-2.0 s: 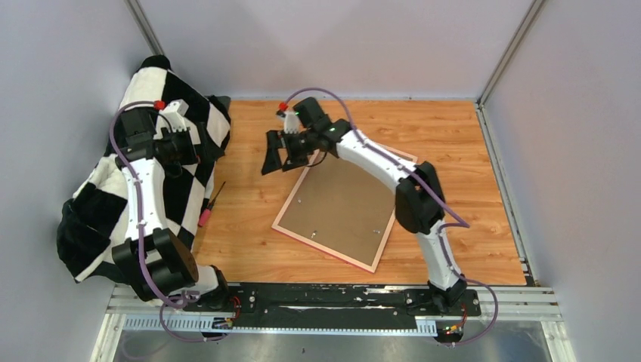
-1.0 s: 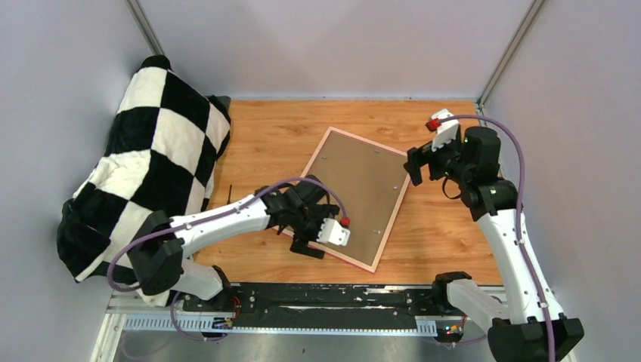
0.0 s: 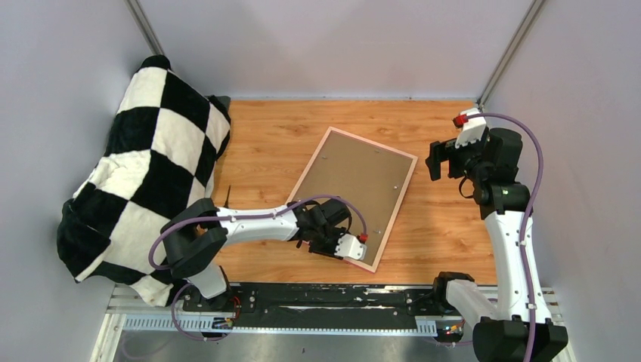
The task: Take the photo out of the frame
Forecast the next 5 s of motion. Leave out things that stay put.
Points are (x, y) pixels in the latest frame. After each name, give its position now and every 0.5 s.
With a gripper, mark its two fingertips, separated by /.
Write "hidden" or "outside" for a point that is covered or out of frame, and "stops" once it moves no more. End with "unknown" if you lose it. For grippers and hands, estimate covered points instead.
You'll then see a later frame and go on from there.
pink picture frame: (347, 198) (347, 198) (348, 197) (345, 186) (340, 175) (340, 169) (340, 163) (340, 161) (340, 158) stops
robot's left gripper: (330, 245)/(328, 253) (332, 245)/(329, 253) (331, 251)/(330, 251) (338, 232)/(338, 233) (343, 223)/(343, 224) (343, 218)/(343, 219) (348, 205)/(348, 206) (352, 200)/(352, 201) (352, 196)/(353, 197) (347, 148)/(355, 177) (320, 128)/(330, 165)
robot's right gripper: (427, 160)/(459, 150) (428, 159)/(459, 149) (427, 161)/(458, 148) (424, 212)/(439, 183) (410, 225)/(416, 195) (402, 220)/(405, 191) (399, 227)/(400, 196) (388, 218)/(390, 191) (392, 195)/(393, 187) (388, 188)/(389, 181) (386, 185)/(388, 177)

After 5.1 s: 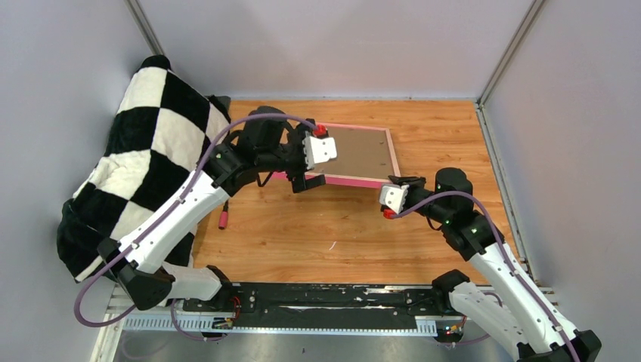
pink picture frame: (340, 154) (340, 154) (339, 154) (340, 154) (337, 158) (338, 161) (339, 162) (340, 163) (344, 147) (353, 129) (374, 133)
beach photo: hidden hidden hidden hidden hidden hidden hidden hidden hidden (352, 131) (373, 135)
robot's left gripper: (318, 143)/(324, 179) (316, 157)/(318, 191) (315, 169)/(315, 176) (316, 168)/(317, 174) (314, 170)/(314, 176) (315, 171)/(315, 178) (316, 171)/(316, 178) (317, 169)/(317, 176) (297, 97)/(314, 134) (276, 75)/(305, 106) (279, 96)/(306, 123)
robot's right gripper: (386, 185)/(388, 177) (385, 186)/(388, 178) (384, 186)/(387, 177) (383, 201)/(390, 170) (388, 195)/(396, 163) (379, 185)/(387, 155) (376, 175)/(384, 148) (378, 167)/(380, 160) (380, 158)/(382, 151) (385, 139)/(389, 135) (409, 146)/(413, 148)

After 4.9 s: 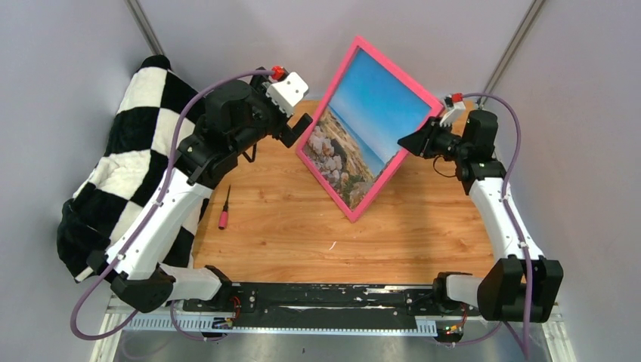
pink picture frame: (369, 129) (389, 146) (396, 157) (402, 165) (406, 171) stops
beach photo: (368, 130) (387, 148) (393, 158) (399, 166) (402, 172) stops
robot's left gripper: (277, 89)/(305, 117) (285, 119)/(310, 142) (299, 146)/(320, 167) (307, 157)/(327, 175) (308, 160)/(328, 177) (314, 160)/(336, 173) (322, 162)/(345, 172) (324, 161)/(346, 171) (348, 107)/(361, 131) (347, 138)/(354, 158) (342, 133)/(349, 148)
robot's right gripper: (400, 140)/(404, 140) (421, 162)/(424, 165) (432, 177)/(433, 183) (441, 187)/(442, 193) (448, 193)/(456, 203) (456, 190)/(469, 201) (457, 160)/(480, 162) (452, 155)/(474, 153) (447, 163)/(470, 161) (441, 184)/(465, 178) (440, 186)/(463, 179)

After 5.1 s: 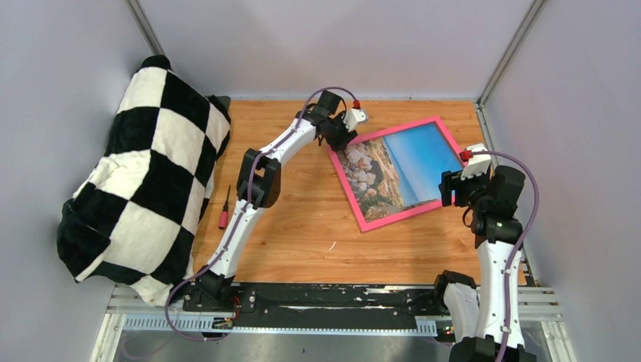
pink picture frame: (408, 173) (408, 173) (408, 168) (409, 158) (379, 138) (338, 139) (305, 148) (288, 155) (282, 163) (285, 170) (281, 170)
robot's left gripper: (340, 137)/(346, 148) (342, 142)/(346, 149) (341, 151)/(343, 154) (341, 151)/(344, 153) (319, 141)/(322, 142) (277, 156)/(281, 156) (252, 175)/(256, 175) (234, 187)/(238, 187) (227, 197)/(231, 197) (232, 205)/(236, 205) (227, 205)/(231, 206)

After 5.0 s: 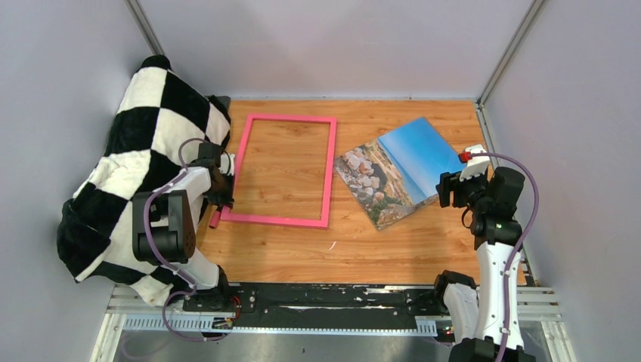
robot's left gripper: (227, 206)/(231, 206) (220, 205)/(229, 205) (220, 168)/(240, 170) (311, 125)/(330, 140) (346, 140)/(362, 154) (344, 147)/(361, 161) (348, 156)/(365, 165) (347, 165)/(364, 172) (348, 169)/(365, 176) (351, 179)/(367, 187) (350, 193)/(364, 200)
robot's right gripper: (437, 186)/(460, 179) (437, 186)/(460, 179) (435, 187)/(462, 180) (439, 191)/(470, 188) (440, 193)/(470, 194) (438, 195)/(467, 196) (440, 195)/(469, 198) (441, 196)/(466, 204) (441, 195)/(465, 205) (443, 176)/(466, 186) (433, 158)/(454, 166)

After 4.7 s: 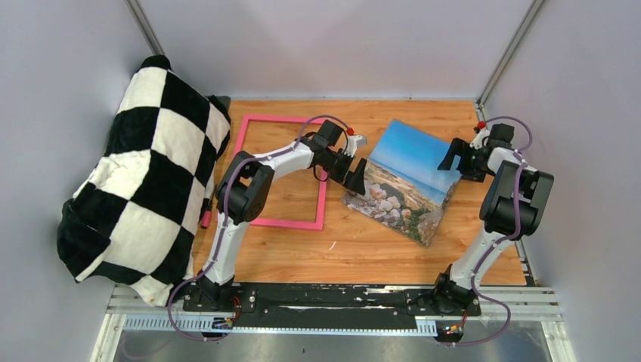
robot's left gripper: (350, 185)/(365, 194) (352, 199)/(366, 207) (352, 206)/(366, 213) (349, 168)/(365, 177) (375, 172)/(389, 184) (374, 184)/(388, 194) stops
robot's right gripper: (438, 168)/(460, 177) (426, 150)/(446, 156) (432, 143)/(455, 149) (450, 178)/(477, 179) (446, 201)/(466, 204) (445, 208)/(464, 210) (443, 211)/(458, 216) (441, 209)/(453, 215) (444, 204)/(454, 210) (442, 208)/(447, 213) (444, 205)/(444, 205)

